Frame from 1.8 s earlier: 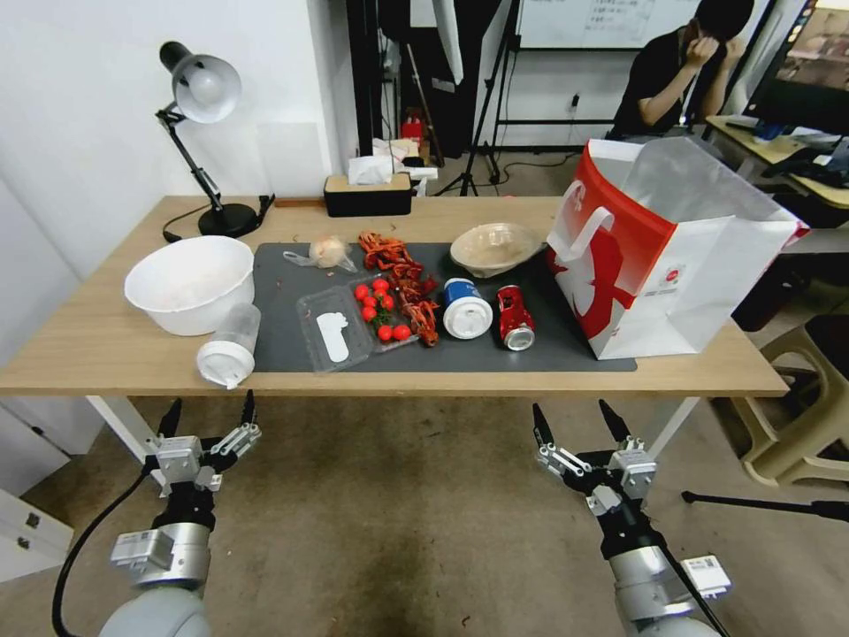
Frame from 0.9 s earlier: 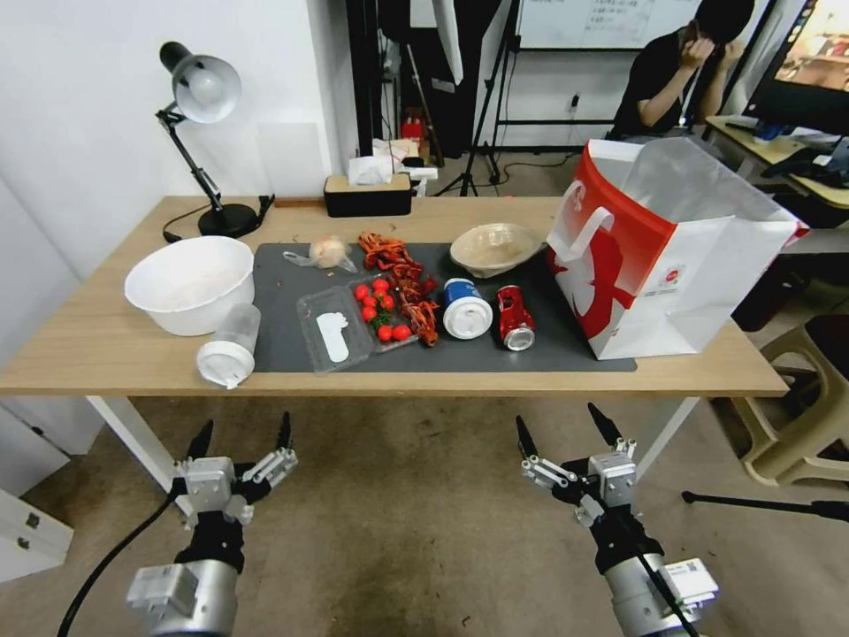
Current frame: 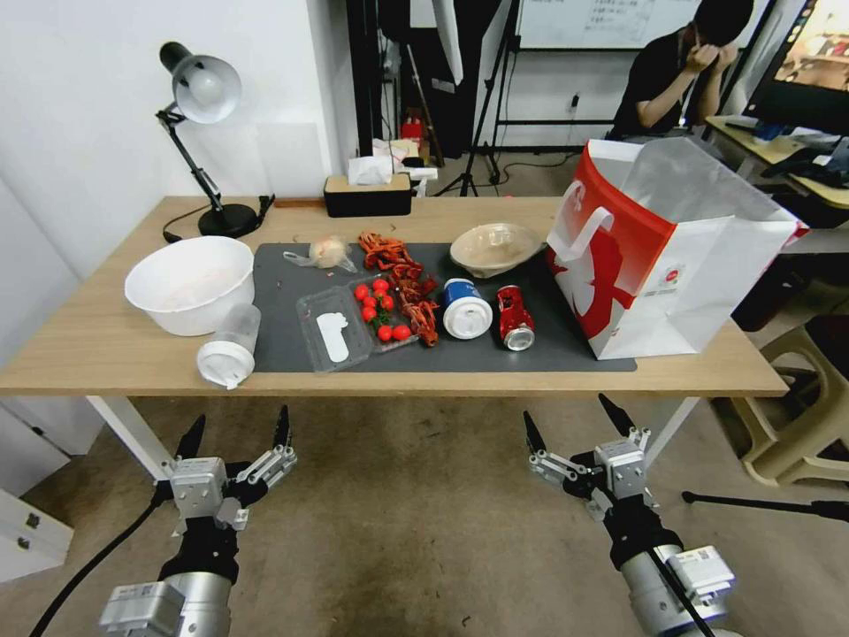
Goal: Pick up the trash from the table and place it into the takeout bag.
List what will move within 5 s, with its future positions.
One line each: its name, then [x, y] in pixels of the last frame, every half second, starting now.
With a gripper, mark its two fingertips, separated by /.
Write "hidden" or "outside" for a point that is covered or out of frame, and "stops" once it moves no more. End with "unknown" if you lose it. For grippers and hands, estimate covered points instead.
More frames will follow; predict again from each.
crushed red soda can: [515, 317] [515, 317] [515, 317] [515, 317] [514, 317] [514, 316] [512, 312] [526, 240] hidden hidden hidden
robot's right gripper: [600, 394]/[527, 412] [591, 361]/[523, 379] [587, 305]/[530, 316] [562, 310]/[509, 315] [546, 321]/[494, 323] [537, 326]/[495, 327] [531, 327]/[503, 327] [550, 261]/[518, 267] [687, 120]/[643, 119] [765, 142]/[686, 135] [671, 143]/[595, 149]

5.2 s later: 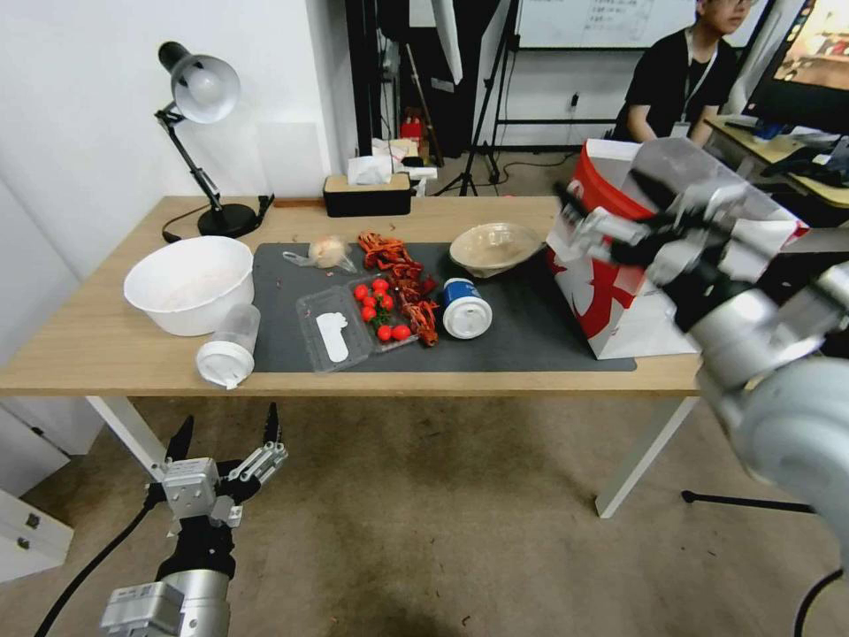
blue paper cup with white lid: [466, 308] [466, 308] [466, 308] [466, 308] [466, 308] [465, 308] [464, 307] [485, 276] [547, 158] hidden hidden
robot's left gripper: [194, 417]/[274, 404] [202, 422]/[280, 410] [209, 423]/[285, 412] [205, 424]/[282, 413] [207, 428]/[283, 416] [204, 431]/[279, 417] [203, 433]/[278, 420] [205, 428]/[279, 416] stops
robot's right gripper: [620, 189]/[548, 204] [619, 352]/[549, 361] [603, 374]/[537, 382] [520, 290]/[462, 300] [504, 275]/[448, 279] [497, 284]/[444, 288] [490, 304]/[438, 305] [492, 306]/[454, 307] [625, 122]/[569, 127] [730, 136]/[652, 137] [722, 143]/[639, 146]

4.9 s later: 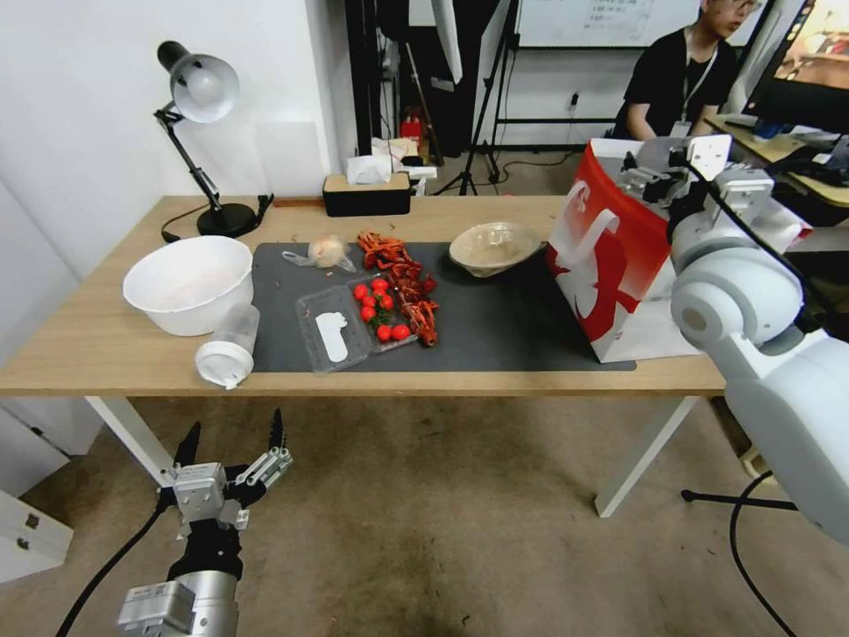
beige paper bowl: [495, 248] [495, 248] [495, 248] [495, 248] [495, 248] [495, 248] [494, 247] [492, 243] [490, 239] [478, 230] [563, 163]
robot's left gripper: [202, 423]/[278, 410] [210, 423]/[287, 413] [210, 427]/[286, 416] [212, 430]/[289, 420] [207, 430]/[283, 419] [204, 429]/[281, 417] [206, 433]/[283, 421] [203, 438]/[281, 426] [205, 441]/[282, 428] [205, 443]/[282, 430] [205, 430]/[283, 417]
robot's right gripper: [724, 143]/[641, 145] [665, 144]/[590, 147] [593, 338]/[528, 346] [585, 365]/[520, 372] [514, 295]/[462, 284] [486, 276]/[455, 236] [484, 286]/[457, 246] [480, 279]/[455, 239] [475, 274]/[458, 247] [477, 263]/[473, 257] [496, 181]/[495, 181]

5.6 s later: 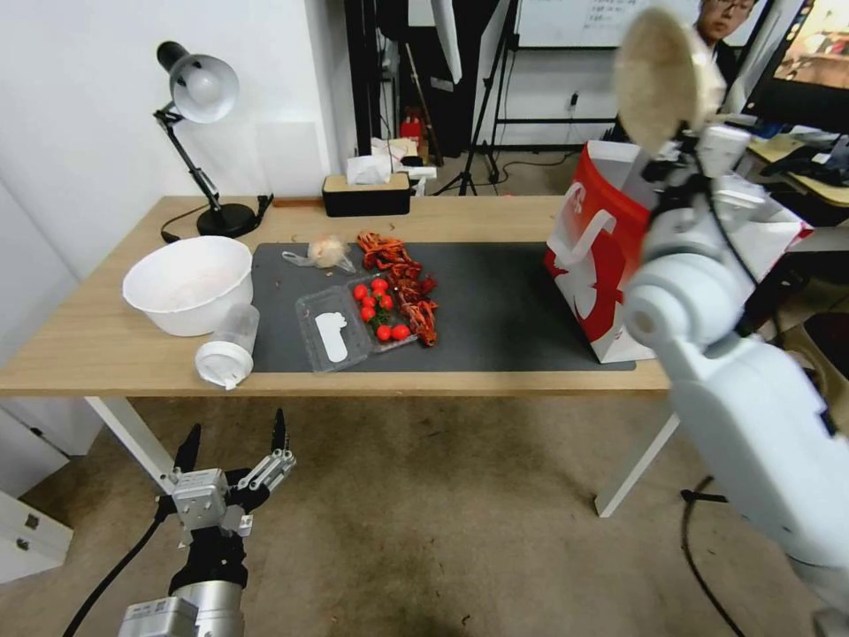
beige paper bowl: [666, 82] [656, 178] hidden hidden hidden hidden hidden hidden hidden hidden hidden
clear plastic cup with white lid: [229, 345] [229, 345] [229, 345] [229, 345] [229, 345] [229, 345] [229, 345] [229, 344] [227, 344] [233, 322] [314, 232]
robot's left gripper: [202, 425]/[280, 411] [205, 427]/[283, 413] [202, 426]/[281, 411] [198, 423]/[278, 408] [193, 412]/[270, 396] [177, 375]/[253, 360] [201, 339]/[265, 329] [186, 351]/[247, 338] [193, 362]/[249, 348] [206, 337]/[251, 325] [273, 260]/[319, 258]
robot's right gripper: [698, 119]/[697, 119] [728, 144]/[703, 138] [723, 135]/[653, 119] [639, 185]/[568, 182] [622, 294]/[557, 303] [586, 392]/[527, 402] [582, 403]/[523, 413] [574, 397]/[515, 409] stops

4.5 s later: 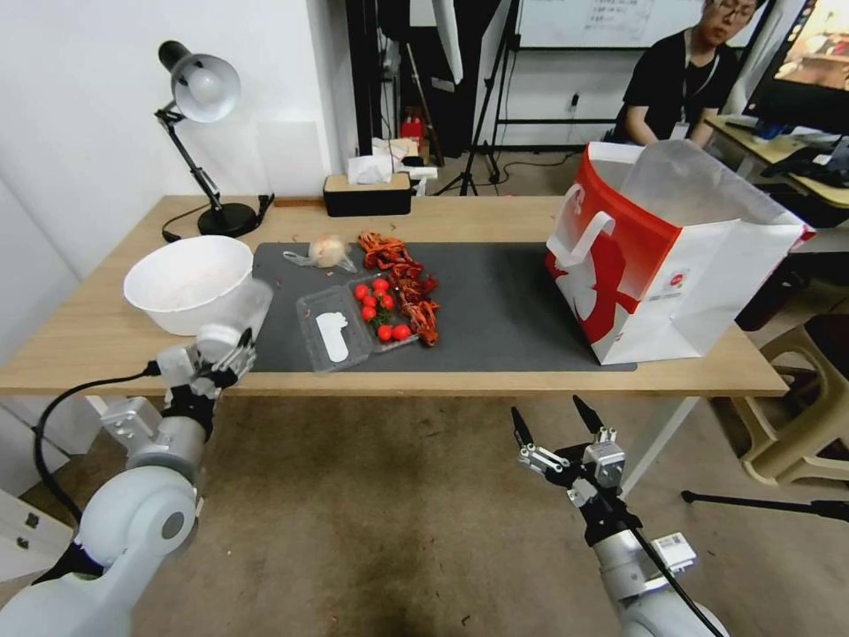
clear plastic cup with white lid: [233, 322] [314, 232] [491, 143] [650, 139] [637, 159] hidden hidden hidden hidden hidden hidden
robot's left gripper: [206, 337]/[251, 325] [273, 260]/[319, 258] [425, 139]/[469, 160] [611, 117]/[646, 161] [612, 121]/[632, 182] [572, 86]/[607, 146] [386, 189]/[437, 214] [265, 242]/[329, 243] [273, 253]/[337, 255] [286, 216]/[339, 237] [327, 187]/[356, 225]
robot's right gripper: [575, 395]/[516, 407] [575, 396]/[514, 408] [579, 403]/[517, 414] [600, 409]/[536, 417] [601, 410]/[538, 417] [592, 411]/[530, 419] [587, 412]/[526, 420] [589, 407]/[526, 415] [596, 410]/[533, 417] [580, 402]/[518, 410] [590, 413]/[527, 419]

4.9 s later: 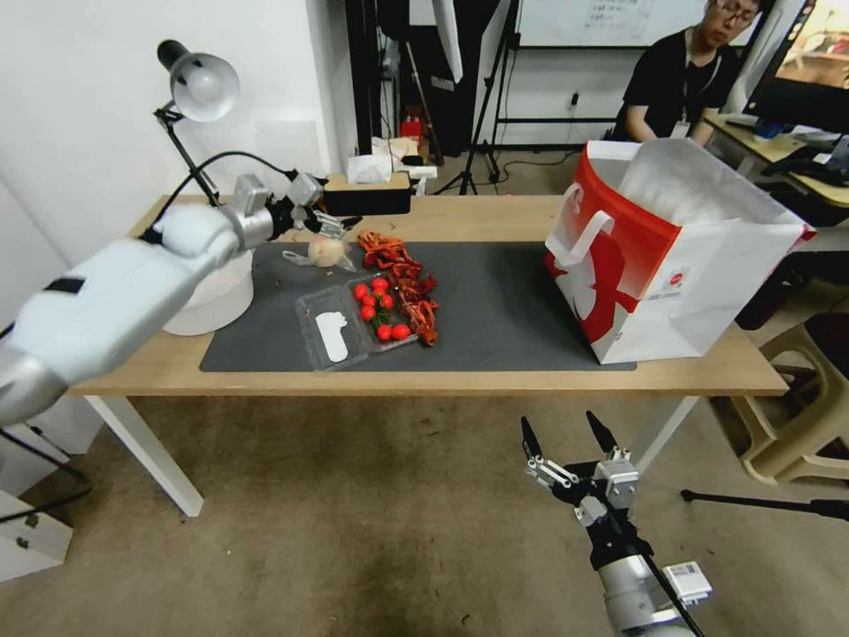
bun in clear plastic wrap: [325, 253] [325, 253] [325, 253] [326, 252] [324, 251] [462, 165] [574, 127] [645, 158] [687, 177] hidden hidden
robot's left gripper: [325, 180]/[360, 215] [333, 198]/[351, 239] [329, 216]/[347, 255] [318, 222]/[338, 257] [323, 236]/[334, 252] [376, 156]/[377, 157] [637, 120]/[639, 121] [686, 169]/[687, 170] [666, 154]/[688, 174] [605, 130]/[656, 171] [441, 116]/[503, 137]
robot's right gripper: [588, 410]/[526, 416] [590, 423]/[527, 428] [593, 423]/[528, 428] [591, 424]/[527, 430] [590, 424]/[526, 430] [585, 423]/[521, 429] [591, 424]/[526, 429] [594, 426]/[529, 430] [592, 425]/[528, 429] stops

